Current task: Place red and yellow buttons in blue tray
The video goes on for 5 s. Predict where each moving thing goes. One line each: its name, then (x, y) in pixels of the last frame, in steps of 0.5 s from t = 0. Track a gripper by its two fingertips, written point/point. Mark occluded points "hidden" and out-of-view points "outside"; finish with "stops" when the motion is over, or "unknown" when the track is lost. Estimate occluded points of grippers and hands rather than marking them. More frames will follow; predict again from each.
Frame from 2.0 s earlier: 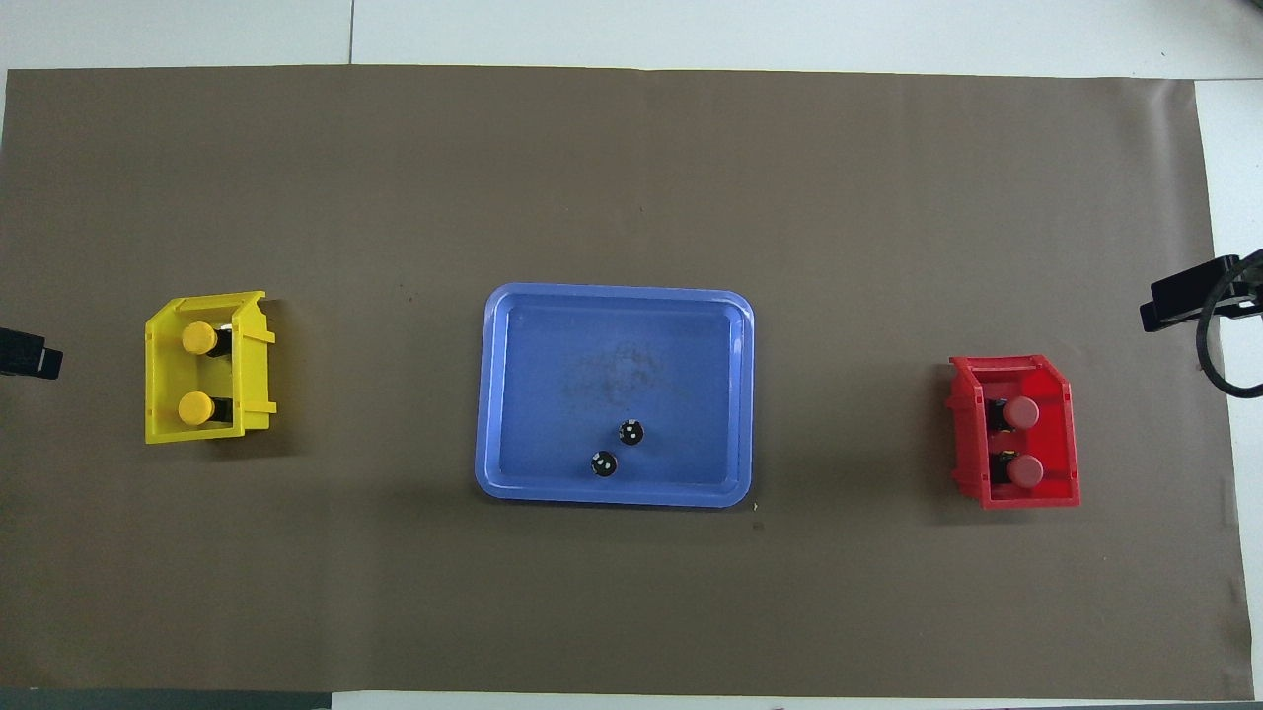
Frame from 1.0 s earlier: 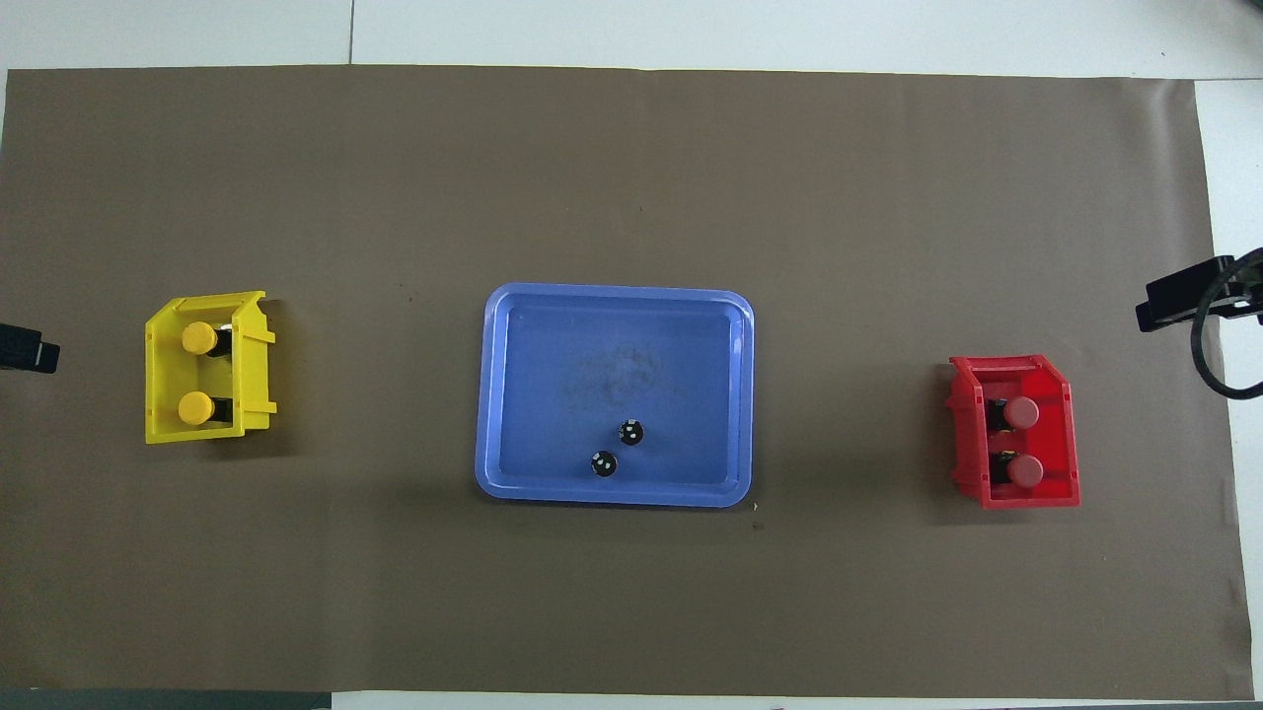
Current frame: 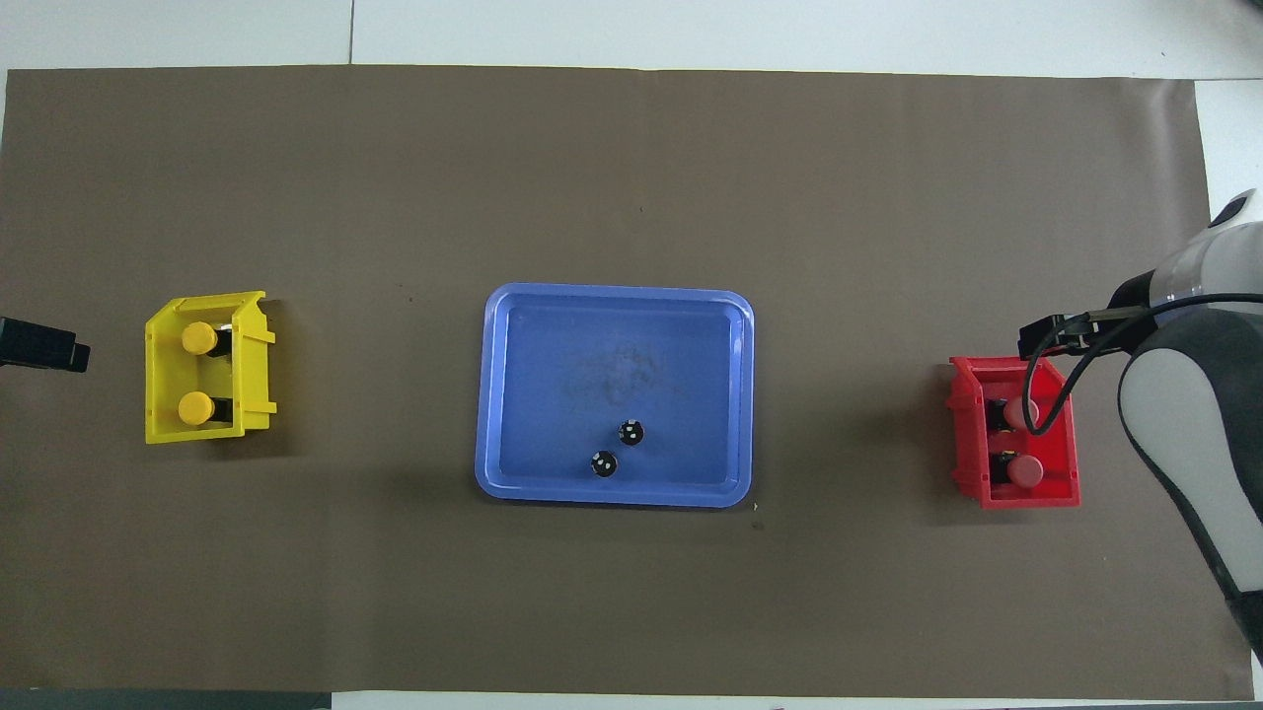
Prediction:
red push button: (1014, 414) (1014, 414) (1014, 414) (1014, 414) (1014, 414) (1014, 414) (1014, 414) (1014, 414) (1014, 414) (1018, 411) (1057, 379)
robot's right gripper: (1091, 346)/(1024, 350) (1051, 376)/(997, 379) (1051, 394)/(1000, 399) (1042, 407)/(996, 413) (1048, 403)/(1003, 410) (1054, 408)/(1009, 414) (1053, 408)/(1008, 415) (1045, 404)/(1000, 412) (1036, 404)/(994, 412) (1031, 409)/(1000, 415) (1089, 368)/(1055, 374)

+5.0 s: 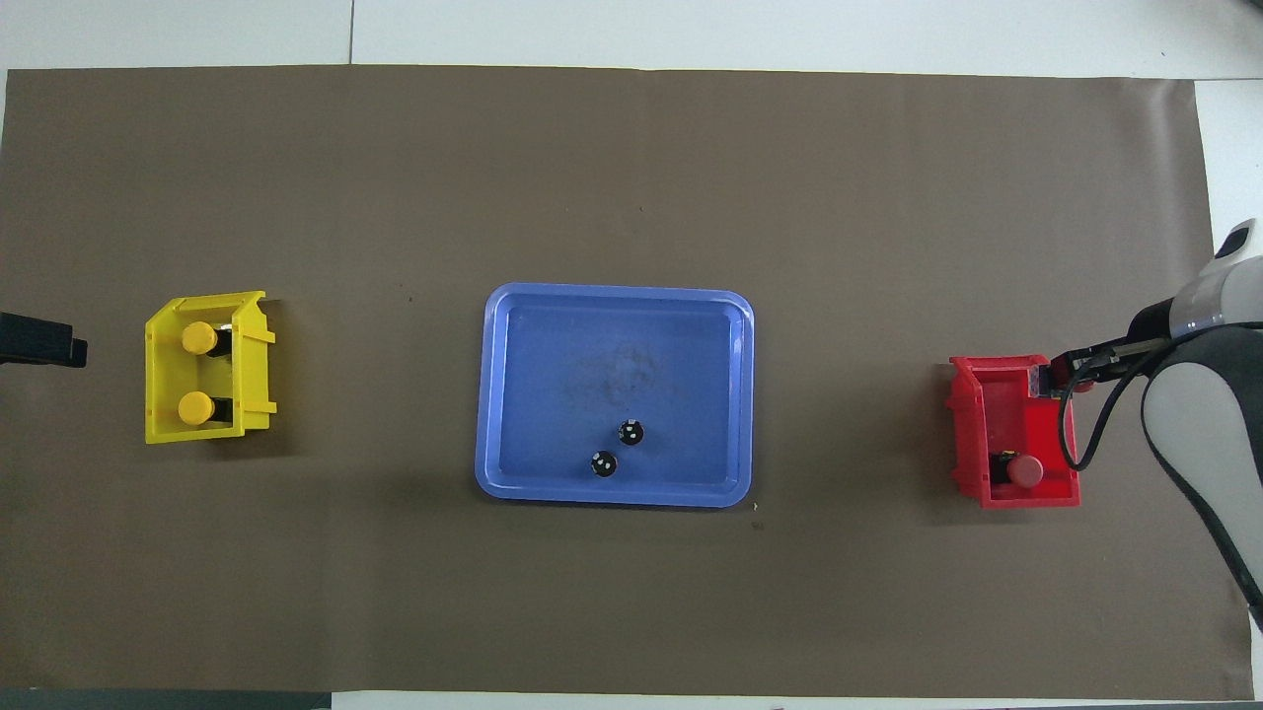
red push button: (1060, 381) (872, 292) (653, 328) hidden hidden (626, 369) stops
yellow push button: (205, 339) (205, 339) (205, 339) (205, 339) (205, 339) (205, 339) (205, 339) (205, 339) (211, 333) (230, 313) (249, 293)
robot's left gripper: (71, 352)/outside (70, 351)/outside (73, 360)/outside (58, 363)/outside (68, 361)/outside (145, 333)/(58, 331) (190, 309)/(132, 311) (196, 321)/(143, 326) (212, 328)/(161, 333) (211, 334)/(175, 337) (189, 279)/(152, 280)
robot's right gripper: (1089, 369)/(1054, 375) (879, 286)/(840, 287) (675, 321)/(641, 320) (642, 350)/(609, 351) (640, 364)/(607, 365) (685, 330)/(624, 329) (967, 333)/(902, 332) (1067, 440)/(1008, 437) (1058, 454)/(1003, 453) (1053, 462)/(1002, 462) (1047, 464)/(999, 466)

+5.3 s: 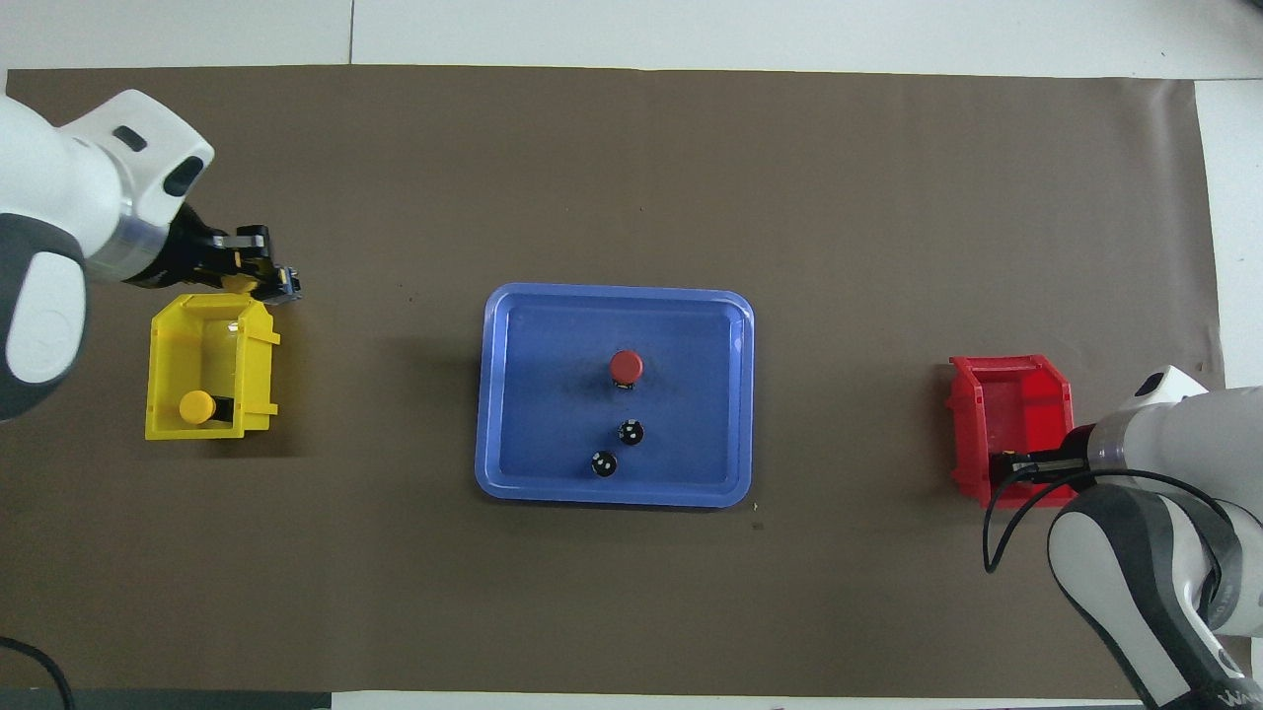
red push button: (1018, 469) (1031, 456) (1011, 402) (906, 340) (785, 329) (726, 340) (700, 369) stops
yellow push button: (259, 282) (434, 312) hidden hidden hidden (566, 355) stops
robot's left gripper: (263, 270)/(223, 275) (488, 325)/(454, 335) (547, 332)/(516, 342) (571, 349)/(540, 359) (576, 340)/(504, 363) (421, 296)/(332, 309) (178, 315)/(74, 311) (108, 344)/(2, 335) (102, 344)/outside (129, 324)/(29, 317) (176, 347)/(114, 347)
robot's right gripper: (1040, 467)/(1001, 470) (1044, 463)/(1012, 467) (1080, 406)/(1042, 410) (906, 340)/(867, 340) (780, 325)/(743, 321) (748, 338)/(714, 335) (721, 364)/(687, 364) (720, 369)/(675, 371) (800, 300)/(717, 299) (1060, 253)/(953, 233) (1244, 282)/(1126, 269)

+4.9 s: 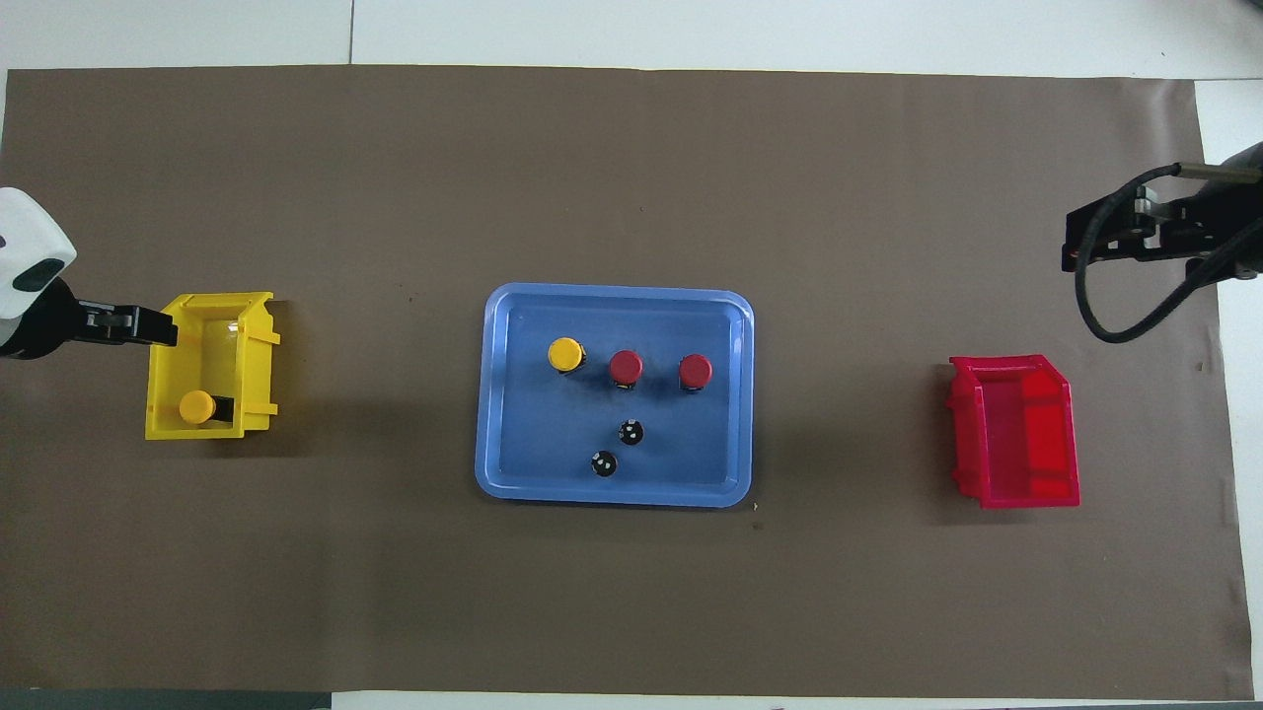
yellow push button: (203, 408) (203, 408) (203, 408) (203, 408) (188, 389) (227, 343) (365, 326) (501, 356) (513, 371) stops
robot's left gripper: (165, 333)/(98, 331) (201, 382)/(144, 384) (212, 387)/(161, 390) (214, 394)/(169, 398) (208, 392)/(175, 394) (127, 308)/(84, 309) (433, 308)/(395, 313) (510, 339)/(476, 344) (523, 355)/(490, 360) (527, 358)/(489, 363) (516, 336)/(440, 348)
robot's right gripper: (1194, 273)/(1077, 259) outside/(1188, 299) outside/(1178, 325) outside/(1183, 330) outside/(1173, 334) outside/(1163, 337) outside/(1147, 337) stops

